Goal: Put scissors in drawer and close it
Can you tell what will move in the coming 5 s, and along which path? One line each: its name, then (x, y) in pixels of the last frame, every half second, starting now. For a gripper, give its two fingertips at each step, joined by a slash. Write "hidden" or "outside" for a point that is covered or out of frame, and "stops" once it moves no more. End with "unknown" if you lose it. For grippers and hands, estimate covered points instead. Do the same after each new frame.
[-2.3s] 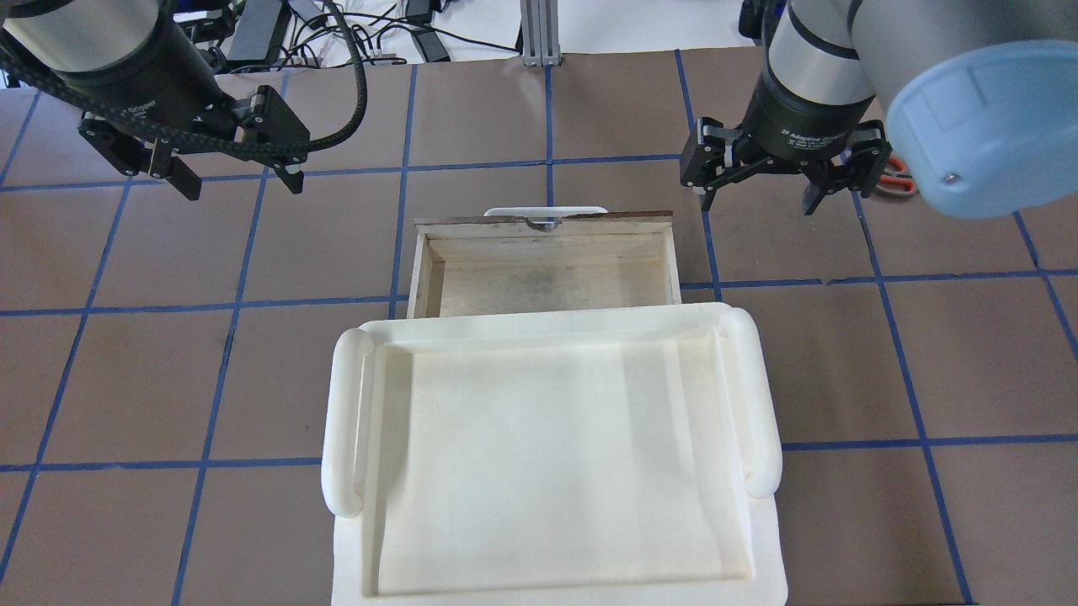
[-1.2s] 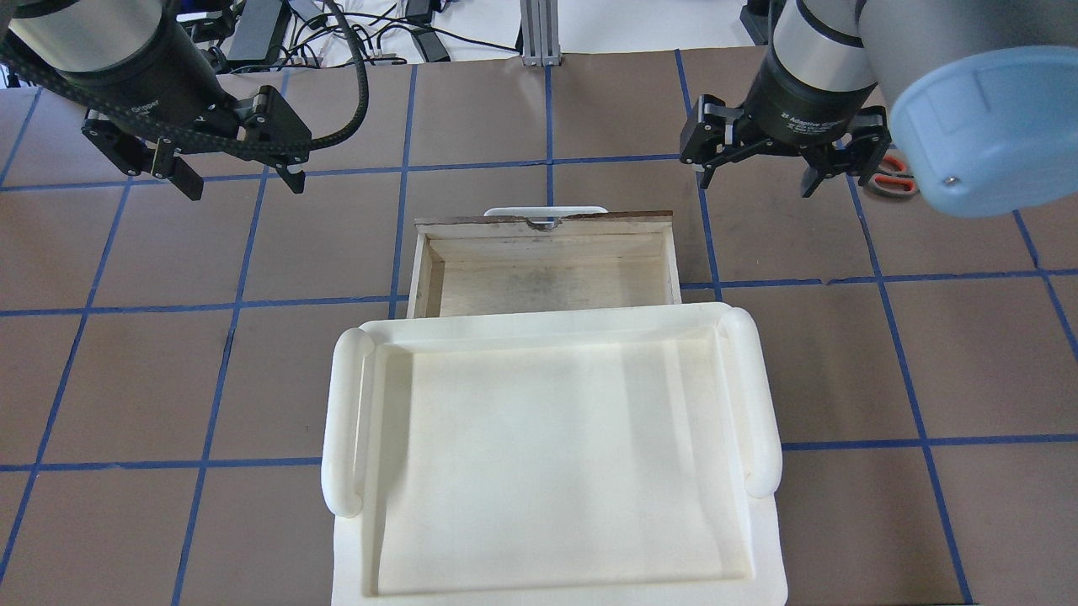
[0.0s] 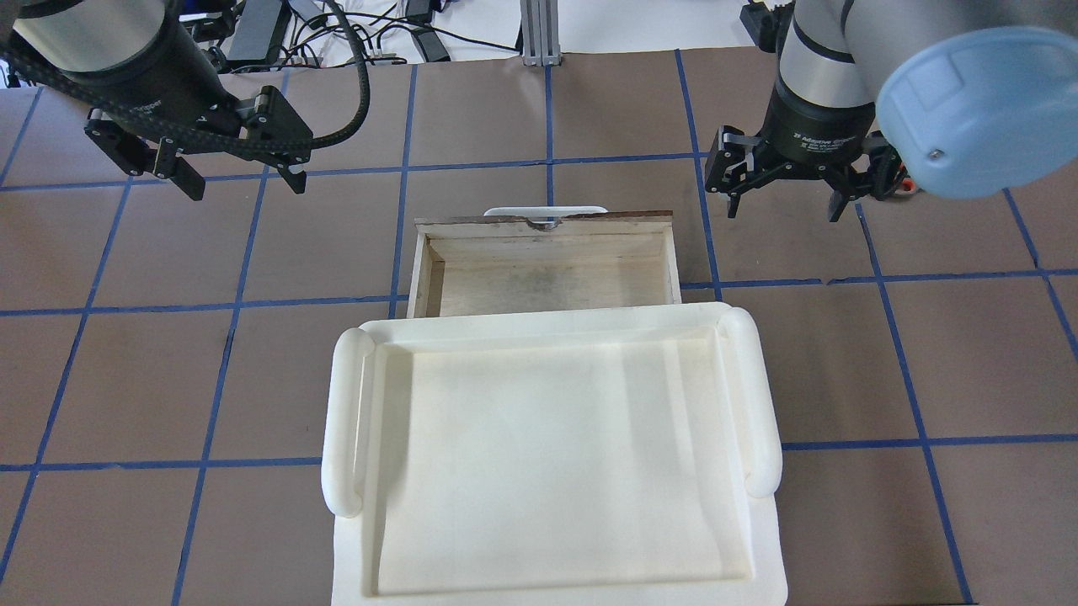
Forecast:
robot's right gripper: (737, 211)/(830, 214) (713, 187)/(801, 190) (699, 172)/(785, 172) (767, 153)/(840, 129) (861, 165)/(904, 121) (925, 170)/(944, 120) (952, 175)/(955, 123) (954, 183)/(949, 133) (946, 188)/(936, 140) (937, 194)/(927, 148) (937, 195)/(928, 156)

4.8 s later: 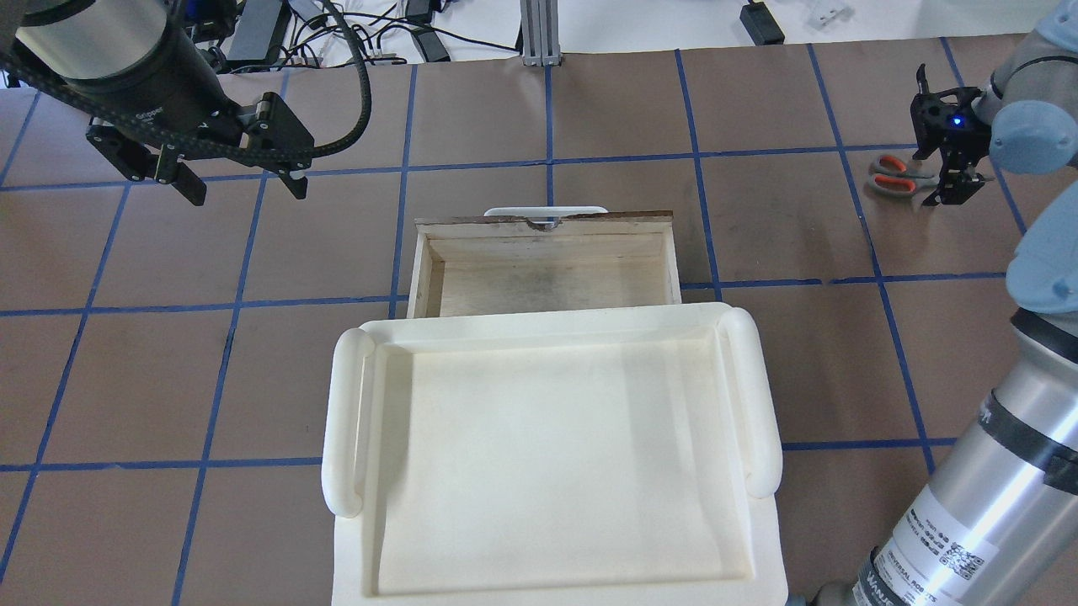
orange and gray scissors: (920, 177) (922, 174) (931, 160) (925, 146) (869, 134) (776, 145) (670, 187) (574, 235) (547, 276) (541, 292) (541, 296)
robot's right gripper: (935, 197)/(925, 152) (941, 184)/(937, 165) (954, 164)/(951, 150) (952, 154)/(949, 139) (900, 140)/(897, 124) (803, 151)/(799, 134) (677, 190)/(673, 171) (602, 243)/(596, 224) (567, 284)/(562, 266) (562, 305)/(559, 289) (559, 307)/(558, 280)

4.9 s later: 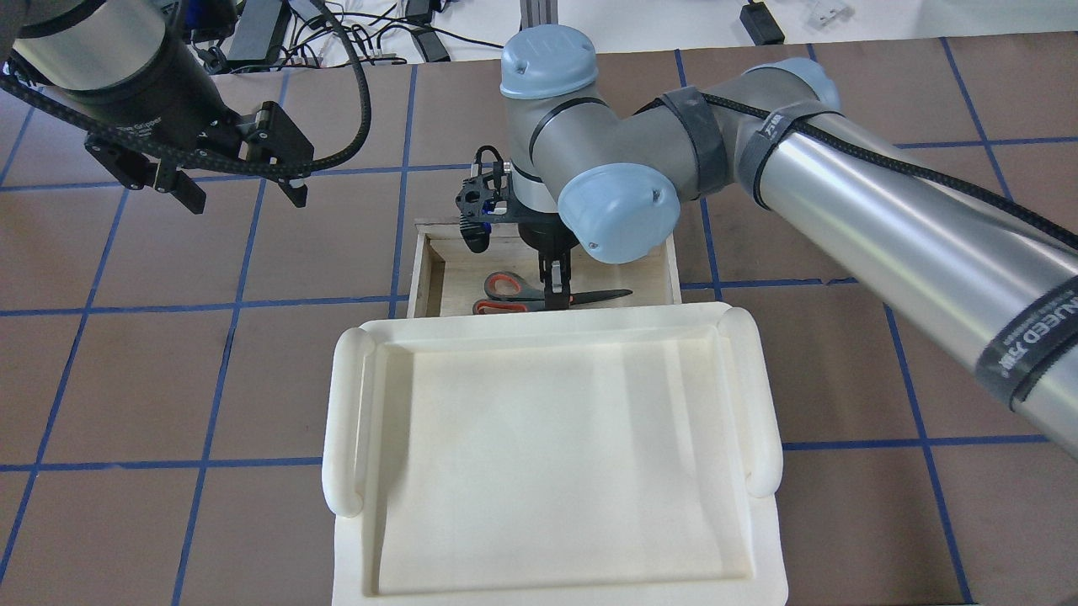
robot's right gripper: (560, 307)/(558, 287) (562, 281)/(583, 222) (634, 193)/(695, 153) (680, 165)/(766, 151) (737, 131)/(830, 129) (761, 138)/(858, 137) (775, 179)/(875, 175) (776, 183)/(877, 180) stops

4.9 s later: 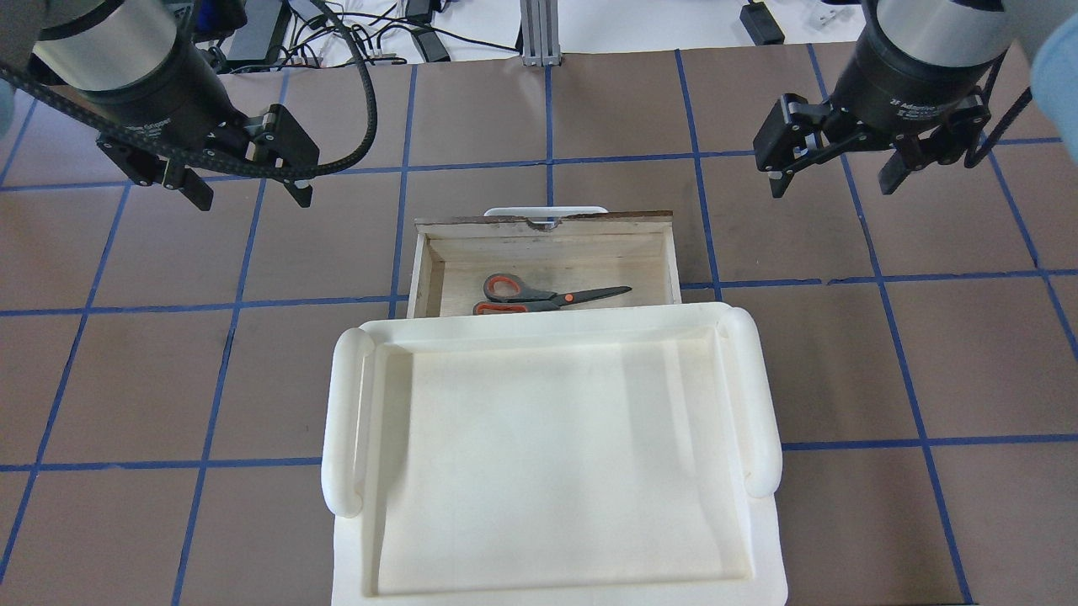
orange and gray scissors: (541, 296) (541, 296) (541, 296) (541, 296) (541, 296) (541, 297) (541, 298) (541, 308) (538, 325) hidden hidden
wooden drawer with white handle: (544, 274) (544, 274) (544, 274) (544, 274) (544, 274) (544, 275) (544, 276) (544, 285) (540, 301) (536, 321) (536, 330)
robot's left gripper: (215, 201)/(306, 196) (288, 136)/(368, 126) (372, 104)/(442, 101) (425, 133)/(489, 131) (466, 171)/(525, 172) (480, 192)/(537, 196) (476, 207)/(534, 210) (473, 214)/(532, 218) (466, 222)/(526, 228) (454, 236)/(513, 246) (449, 244)/(508, 255)

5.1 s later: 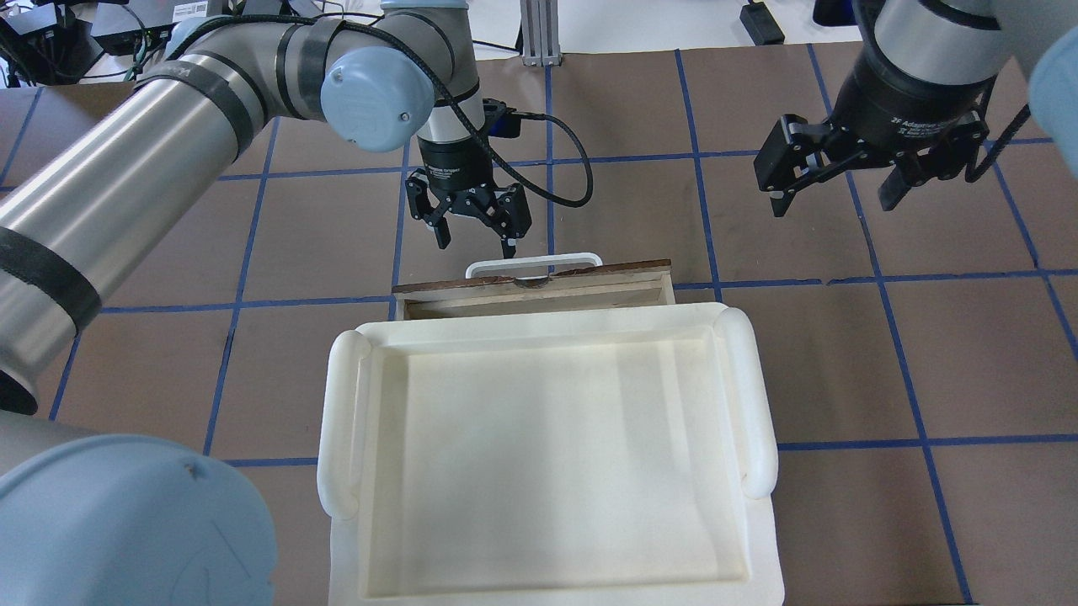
wooden drawer with white handle: (536, 332) (536, 345) (537, 358) (539, 365) (541, 373) (541, 376) (541, 379) (541, 380) hidden hidden hidden
robot's left gripper: (448, 246)/(508, 257) (448, 257)/(508, 269) (444, 268)/(505, 280) (440, 277)/(502, 289) (435, 285)/(498, 297) (431, 297)/(494, 310) (428, 306)/(492, 318) (425, 316)/(491, 328) (422, 323)/(489, 334) (422, 330)/(489, 341) (420, 339)/(488, 350)
robot's right gripper: (781, 207)/(881, 201) (782, 207)/(881, 201) (791, 208)/(891, 200) (793, 208)/(895, 200) (795, 207)/(897, 199) (795, 213)/(897, 205) (796, 222)/(898, 214) stops

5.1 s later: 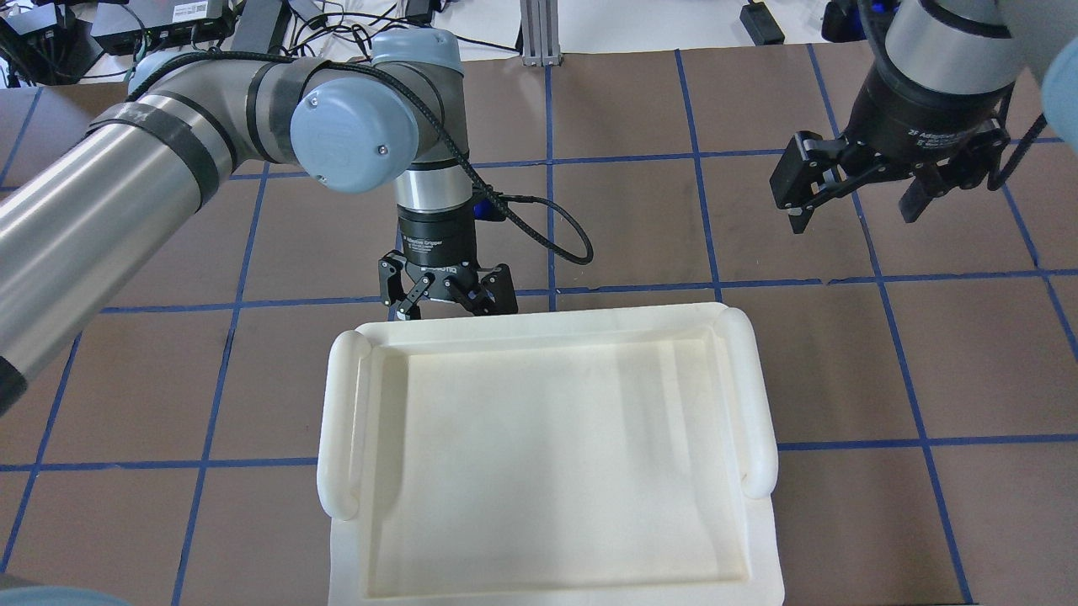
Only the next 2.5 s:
robot's left gripper: (420, 339)/(488, 351) (418, 332)/(486, 343) (377, 270)/(450, 283) (261, 197)/(344, 202) (208, 170)/(299, 173) (203, 167)/(295, 169)

